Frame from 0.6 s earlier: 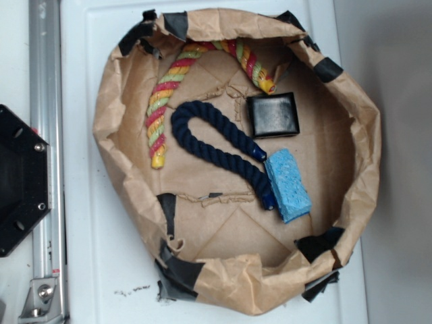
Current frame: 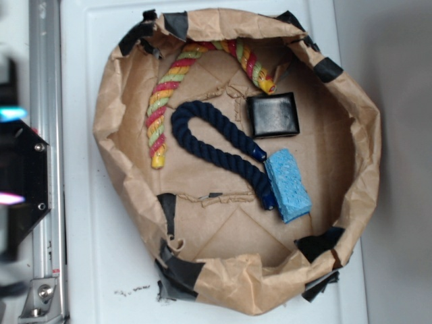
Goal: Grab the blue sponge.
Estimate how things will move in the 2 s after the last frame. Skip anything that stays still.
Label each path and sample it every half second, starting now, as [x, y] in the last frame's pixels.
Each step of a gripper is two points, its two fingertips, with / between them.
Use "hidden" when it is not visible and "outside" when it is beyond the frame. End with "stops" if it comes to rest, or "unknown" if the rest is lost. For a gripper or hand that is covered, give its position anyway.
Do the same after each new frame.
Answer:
robot's right gripper: outside [223, 88]/[202, 169] [306, 144]/[283, 203] [306, 174]/[283, 230] [315, 186]/[293, 230]

